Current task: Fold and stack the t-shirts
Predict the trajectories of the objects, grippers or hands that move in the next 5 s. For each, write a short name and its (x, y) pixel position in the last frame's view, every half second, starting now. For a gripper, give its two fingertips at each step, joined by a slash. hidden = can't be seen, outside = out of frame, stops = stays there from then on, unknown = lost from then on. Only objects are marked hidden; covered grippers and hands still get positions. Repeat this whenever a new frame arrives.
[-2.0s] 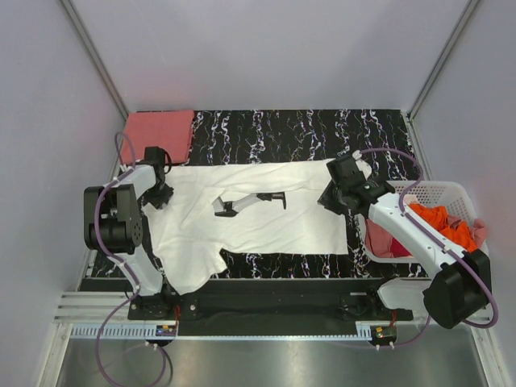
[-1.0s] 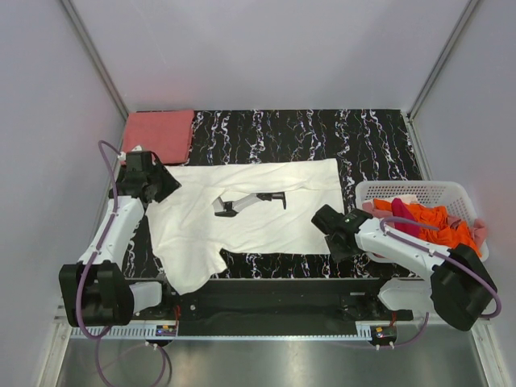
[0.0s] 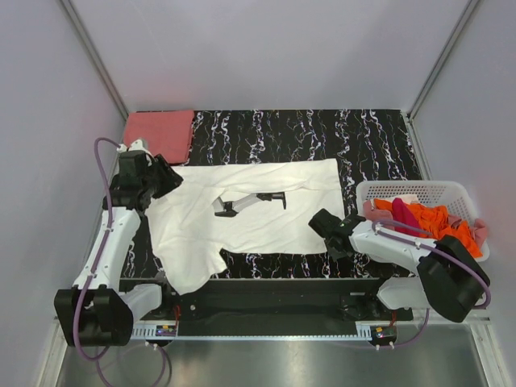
white t-shirt: (240, 216) (240, 215) (239, 214) (239, 213) (239, 211) (241, 204) (242, 199) (244, 197) stops
robot's left gripper: (172, 184)/(181, 178) (197, 218)/(210, 217) (209, 251)/(222, 252) (202, 266)/(217, 266) (210, 244)/(210, 244) (197, 219)/(197, 219) (197, 204)/(197, 204) (200, 198)/(200, 198) (202, 194)/(202, 194) (203, 187)/(203, 187) (202, 189)/(202, 189)
robot's right gripper: (332, 248)/(332, 248) (330, 233)/(330, 233) (329, 225)/(329, 225) (328, 225)/(328, 225) (332, 225)/(332, 225) (334, 217)/(334, 217) (331, 202)/(331, 202) (329, 198)/(329, 198) (331, 198)/(331, 198) (330, 191)/(330, 191) (331, 190)/(331, 190)

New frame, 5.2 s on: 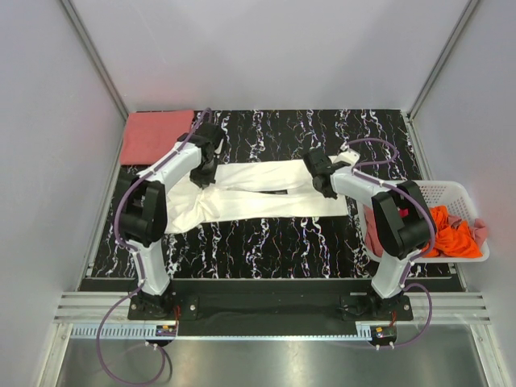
robot's left gripper: (202, 187)/(202, 187) (203, 189)/(203, 189) (205, 180)/(207, 181) (200, 165)/(207, 166) (138, 194)/(148, 184) (155, 232)/(162, 217) (158, 230)/(165, 216) (160, 235)/(167, 221) (163, 225)/(163, 225) (160, 215)/(160, 215) (157, 207)/(157, 207)
robot's right gripper: (332, 190)/(332, 190) (330, 187)/(330, 187) (327, 177)/(332, 179) (314, 184)/(319, 186) (257, 185)/(263, 186) (262, 191)/(268, 191) (231, 195)/(239, 195) (214, 210)/(221, 207) (218, 207)/(226, 205) (214, 202)/(220, 199) (215, 194)/(215, 194)

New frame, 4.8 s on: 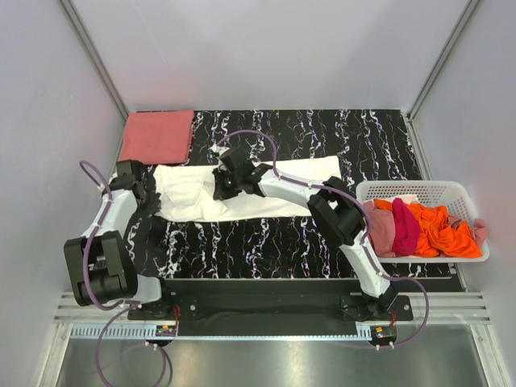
robot's left gripper: (158, 209)/(158, 209) (156, 209)/(157, 208) (153, 206)/(154, 205) (144, 203)/(145, 201) (150, 197)/(157, 191) (173, 209)/(187, 205) (155, 212)/(169, 205) (164, 213)/(168, 203) (169, 217)/(172, 205) (170, 220)/(173, 210) (172, 222)/(174, 213)
robot's right gripper: (216, 198)/(216, 198) (212, 185)/(212, 185) (203, 178)/(203, 178) (194, 166)/(194, 166) (196, 165)/(196, 165) (196, 166)/(196, 166) (195, 167)/(195, 167) (195, 167)/(195, 167) (196, 168)/(196, 168) (198, 171)/(198, 171) (200, 174)/(200, 174)

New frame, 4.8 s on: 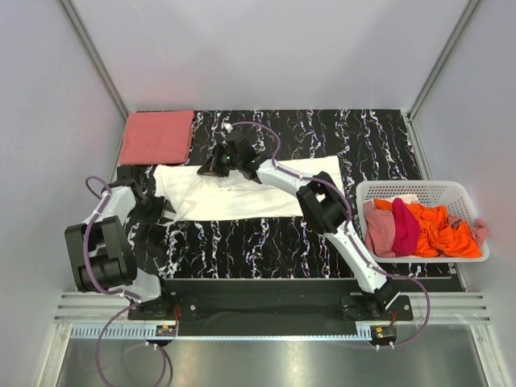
robot's left gripper: (172, 220)/(173, 213) (173, 222)/(174, 218) (161, 201)/(161, 201) (157, 205)/(161, 198) (150, 187)/(156, 181) (172, 188)/(178, 184) (177, 191)/(183, 187) (163, 193)/(169, 190) (157, 197)/(163, 193) (164, 178)/(174, 172) (186, 197)/(195, 188)
robot's right gripper: (199, 173)/(199, 173) (201, 177)/(201, 177) (198, 169)/(198, 169) (193, 158)/(193, 158) (196, 161)/(196, 161) (197, 160)/(197, 160) (198, 159)/(198, 159) (197, 161)/(197, 161) (198, 194)/(199, 194) (199, 169)/(205, 170) (208, 162)/(214, 162)

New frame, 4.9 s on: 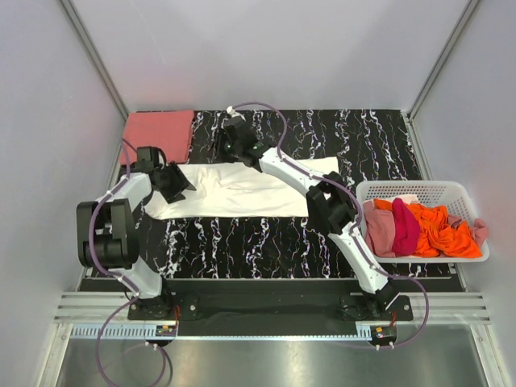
robot's left gripper: (185, 196)/(194, 188) (187, 192)/(196, 183) (189, 190)/(195, 185) (188, 182)/(188, 182) (173, 187)/(173, 187) (163, 197)/(163, 197) (152, 196)/(158, 194) (182, 188)/(186, 187) (174, 192)/(179, 190) (205, 182)/(210, 180) (201, 191)/(206, 189)
robot's right gripper: (208, 157)/(215, 158) (214, 167)/(220, 166) (214, 173)/(220, 172) (216, 171)/(216, 171) (223, 175)/(223, 175) (220, 181)/(224, 179) (215, 171)/(217, 170) (226, 179)/(228, 178) (251, 175)/(254, 175) (313, 200)/(314, 200) (319, 218)/(319, 218)

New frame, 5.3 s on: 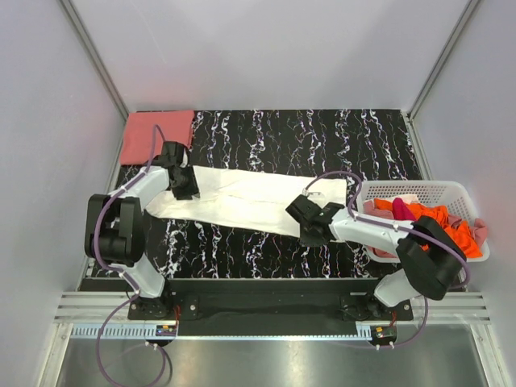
white t-shirt: (250, 201) (252, 201) (256, 203) (263, 205) (275, 195) (276, 189) (276, 188) (279, 186) (282, 184) stops
robot's left gripper: (192, 197)/(199, 196) (194, 202)/(200, 200) (199, 201)/(205, 200) (208, 201)/(215, 200) (232, 185)/(239, 184) (237, 143)/(243, 142) (225, 148)/(225, 148) (210, 180)/(210, 180) (211, 156)/(211, 156) (218, 136)/(219, 136) (274, 194)/(282, 193)
robot's right gripper: (308, 244)/(309, 244) (314, 203)/(317, 203) (322, 226)/(325, 226) (318, 249)/(320, 249) (317, 251)/(319, 252) (305, 229)/(307, 230) (307, 212)/(309, 213) (308, 211)/(310, 211) (309, 209)/(311, 209) (306, 200)/(308, 200) (325, 189)/(328, 190)

